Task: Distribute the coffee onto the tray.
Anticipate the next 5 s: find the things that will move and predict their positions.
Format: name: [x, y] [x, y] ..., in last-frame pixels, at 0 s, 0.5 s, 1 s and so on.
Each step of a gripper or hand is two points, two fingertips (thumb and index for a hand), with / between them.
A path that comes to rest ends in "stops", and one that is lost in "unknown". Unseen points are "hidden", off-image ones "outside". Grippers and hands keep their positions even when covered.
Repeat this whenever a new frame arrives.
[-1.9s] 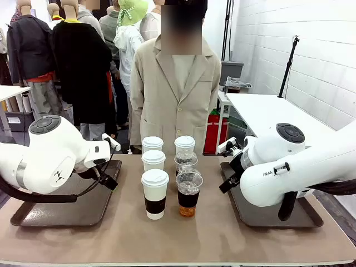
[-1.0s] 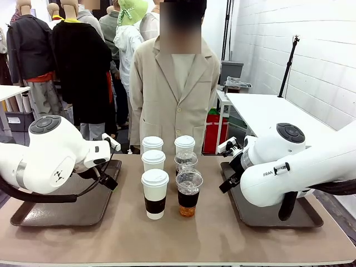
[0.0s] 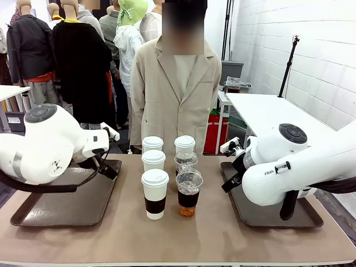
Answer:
hand on the left: outside outside outside outside outside outside outside outside [118, 144]/[113, 146] [142, 151]/[125, 160] [151, 159]/[139, 171]
robot's left gripper: [115, 179]/[98, 167] [112, 158]/[95, 146] [110, 151]/[93, 139] [109, 148]/[92, 136] [108, 144]/[91, 132] [104, 135]/[90, 123] [101, 138]/[89, 127] stops
robot's right gripper: [241, 179]/[225, 190] [243, 173]/[227, 184] [242, 165]/[226, 176] [243, 150]/[227, 161] [244, 138]/[228, 149] [252, 137]/[239, 145] [259, 136]/[246, 142] stops

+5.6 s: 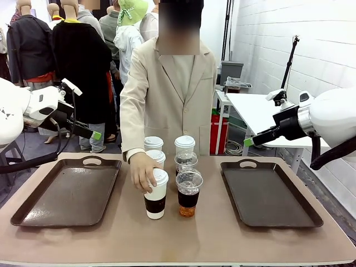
white lidded coffee cup: [155, 194] [135, 177] [117, 149] [78, 149] [49, 171] [42, 182] [41, 183] stops
hand on the left: [162, 169]/[155, 185] [141, 151]/[127, 162] [126, 134]/[106, 141] [89, 134]/[68, 134] [62, 157]/[29, 156] [57, 167]/[21, 163] [59, 165]/[15, 160] [114, 152]/[91, 154] outside outside outside
robot's right gripper: [258, 137]/[246, 142] [255, 139]/[244, 145] [243, 145]/[237, 155] [233, 155]/[232, 168] [233, 155]/[232, 168] [235, 156]/[234, 169] [225, 171]/[225, 184] [220, 179]/[221, 193] [220, 180]/[221, 195] [220, 181]/[221, 196] [213, 186]/[213, 200]

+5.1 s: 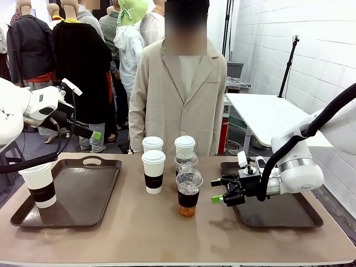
white lidded coffee cup: [153, 155] [153, 155] [153, 155] [153, 155] [153, 155] [153, 155] [152, 153] [143, 144] [117, 137] [80, 146] [66, 153]
clear iced coffee cup: [189, 192] [189, 192] [189, 192] [189, 192] [188, 192] [187, 192] [187, 192] [186, 192] [189, 190] [209, 175] [227, 176]
hand on the left: outside outside outside [158, 129]/[145, 133] [165, 137]/[150, 136] [163, 139]/[150, 142] [161, 136]/[149, 139] [151, 126]/[138, 129] [127, 121]/[109, 121] [91, 128]/[70, 130] [76, 134]/[52, 135]
robot's right gripper: [211, 185]/[212, 199] [203, 186]/[205, 200] [200, 186]/[202, 200] [195, 187]/[198, 201] [191, 188]/[194, 202] [187, 189]/[190, 203] [185, 187]/[187, 201] [182, 190]/[184, 201] [183, 189]/[185, 199] [202, 172]/[206, 182] [235, 174]/[243, 185]

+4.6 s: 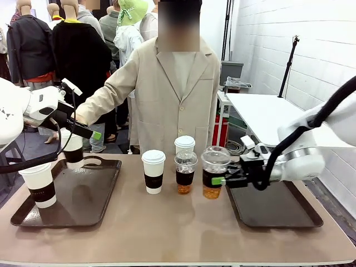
white lidded coffee cup: [72, 148] [65, 154] [57, 161] [52, 165] stops
clear iced coffee cup: [214, 172] [231, 177] [247, 182] [257, 187] [258, 192] [259, 196] stops
hand on the left: [83, 130]/[62, 132] [74, 136]/[49, 136] [65, 142]/[35, 139] [106, 141]/[87, 141] [148, 148]/[143, 153] outside outside outside outside outside [146, 144]/[136, 151]
robot's right gripper: [208, 171]/[212, 181] [241, 176]/[249, 187] [249, 183]/[257, 195] [248, 185]/[256, 196] [250, 190]/[257, 202] [251, 195]/[260, 208] [252, 197]/[260, 210] [255, 195]/[265, 210] [268, 197]/[278, 212] [281, 196]/[291, 210] [281, 197]/[291, 211]

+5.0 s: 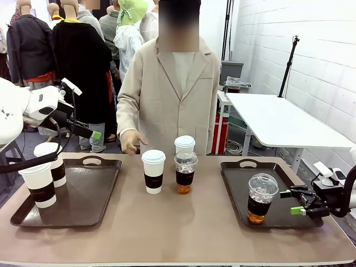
white lidded coffee cup: [154, 171] [154, 171] [154, 166] [124, 170] [95, 174] [71, 178] [70, 182] stops
hand on the left: [146, 144]/[136, 151] [156, 164]/[143, 177] [161, 157]/[149, 170] [128, 160]/[125, 173] [94, 163]/[101, 176] [68, 166]/[82, 178] [83, 164]/[95, 174] [146, 150]/[140, 152] outside outside outside
robot's right gripper: [281, 197]/[291, 211] [285, 189]/[294, 201] [289, 166]/[297, 175] [276, 148]/[282, 156] [263, 145]/[268, 152] [260, 146]/[265, 152] [260, 146]/[266, 152] [254, 142]/[258, 148] [243, 141]/[246, 148] [239, 145]/[243, 153] [235, 150]/[240, 159]

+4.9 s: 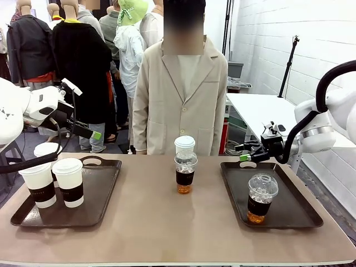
white lidded coffee cup: [184, 155] [184, 155] [184, 155] [184, 155] [184, 155] [184, 155] [185, 155] [173, 150] [152, 142] [124, 139] [101, 143]
hand on the left: outside outside [140, 157]/[136, 162] [137, 146]/[132, 153] [154, 137]/[148, 147] [177, 144]/[171, 154] [186, 150]/[180, 158] [176, 145]/[169, 153] [158, 135]/[149, 144] [133, 132]/[119, 141] [113, 136]/[93, 144]
robot's right gripper: [236, 150]/[240, 158] [235, 151]/[240, 159] [235, 151]/[240, 159] [233, 153]/[237, 161] [222, 156]/[228, 164] [212, 161]/[218, 169] [208, 163]/[214, 171] [223, 159]/[229, 167] [223, 160]/[229, 168] [222, 160]/[228, 168] [210, 161]/[215, 169]

